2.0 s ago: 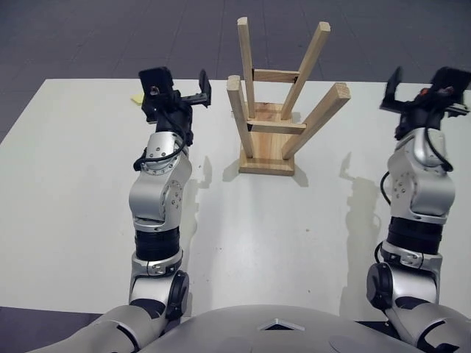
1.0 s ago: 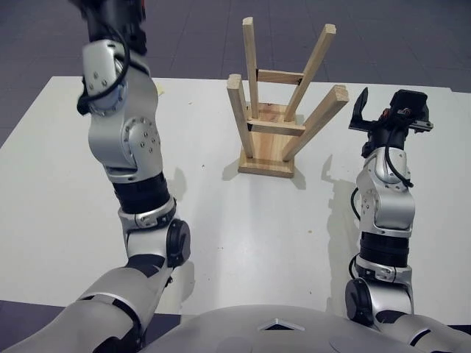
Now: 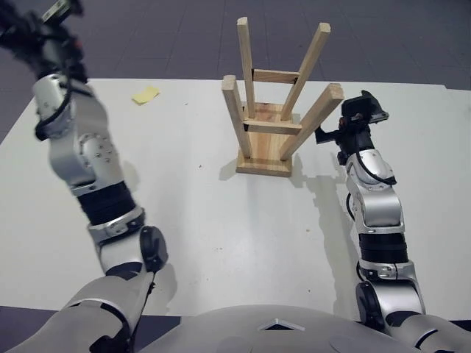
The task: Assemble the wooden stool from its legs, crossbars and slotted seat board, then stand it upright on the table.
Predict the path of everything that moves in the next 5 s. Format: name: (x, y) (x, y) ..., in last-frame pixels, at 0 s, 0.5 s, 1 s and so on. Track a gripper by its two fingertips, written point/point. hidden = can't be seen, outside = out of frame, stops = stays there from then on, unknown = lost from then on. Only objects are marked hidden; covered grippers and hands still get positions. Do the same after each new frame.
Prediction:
wooden stool: (273, 113) (238, 115) (238, 113) (234, 109) (235, 119) (252, 133) (257, 136) (257, 136) (257, 136) (254, 142) (248, 157)
left gripper: outside (96, 56)/(40, 74) (150, 61)/(98, 72) (178, 73)/(129, 79) (194, 90)/(148, 87) (201, 93)/(152, 90) (155, 67)/(115, 61) (141, 81)/(123, 59) (199, 127)/(183, 104) (200, 122)/(184, 107) (195, 111)/(182, 101)
right gripper: (314, 107)/(363, 90) outside (352, 41)/(409, 32) (288, 69)/(329, 40) (262, 91)/(294, 46) (279, 89)/(318, 40) (332, 59)/(375, 12) (345, 98)/(362, 54) (318, 145)/(328, 110) (310, 142)/(318, 118) (303, 125)/(312, 111)

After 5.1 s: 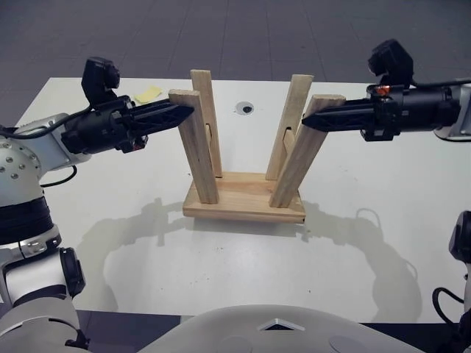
wooden stool: (247, 160) (229, 174) (224, 175) (230, 166) (228, 165) (220, 164) (215, 164) (215, 164) (218, 162) stops
left gripper: (194, 109)/(181, 100) (188, 93)/(177, 93) (187, 97)/(179, 99) (209, 97)/(199, 107) (210, 99)/(202, 112) (200, 91)/(194, 108) (192, 92)/(185, 108) (184, 96)/(177, 107) outside (44, 109)/(65, 129) (82, 133)/(89, 135)
right gripper: (302, 121)/(311, 110) (268, 101)/(275, 101) (257, 102)/(263, 107) (247, 97)/(257, 103) (240, 91)/(258, 104) (237, 98)/(254, 107) (233, 107)/(249, 111) (233, 110)/(247, 110) (240, 107)/(247, 104) (261, 88)/(276, 107) (277, 125)/(290, 126)

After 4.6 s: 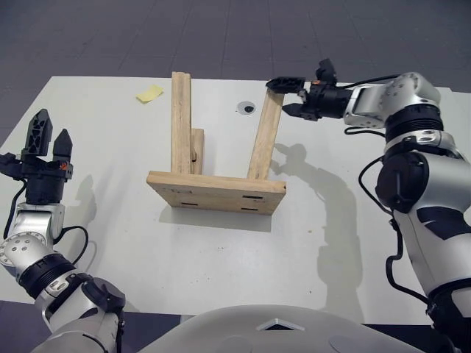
wooden stool: (221, 160) (221, 160) (221, 160) (221, 160) (221, 159) (225, 157) (232, 153) (233, 150) (223, 135) (211, 102) (212, 84)
left gripper: (44, 109)/(65, 129) (91, 139)/(95, 137) (139, 170)/(124, 145) (159, 183)/(144, 158) (170, 189)/(158, 170) (169, 184)/(159, 171) (175, 176)/(165, 163) (172, 161)/(162, 148) (155, 127)/(146, 116) (142, 74)/(134, 72) (154, 46)/(148, 55)
right gripper: (266, 85)/(282, 108) (279, 135)/(292, 130) (293, 185)/(302, 152) (286, 197)/(293, 162) (275, 200)/(282, 169) (273, 198)/(283, 177) (282, 188)/(290, 173) (286, 177)/(295, 164) (281, 132)/(288, 129) (280, 45)/(281, 63) (279, 19)/(276, 45)

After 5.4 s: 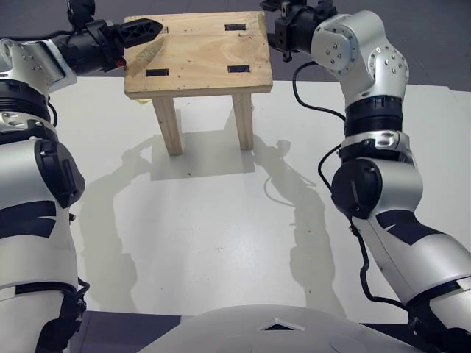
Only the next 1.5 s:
wooden stool: (202, 74) (204, 79) (206, 83) (208, 85)

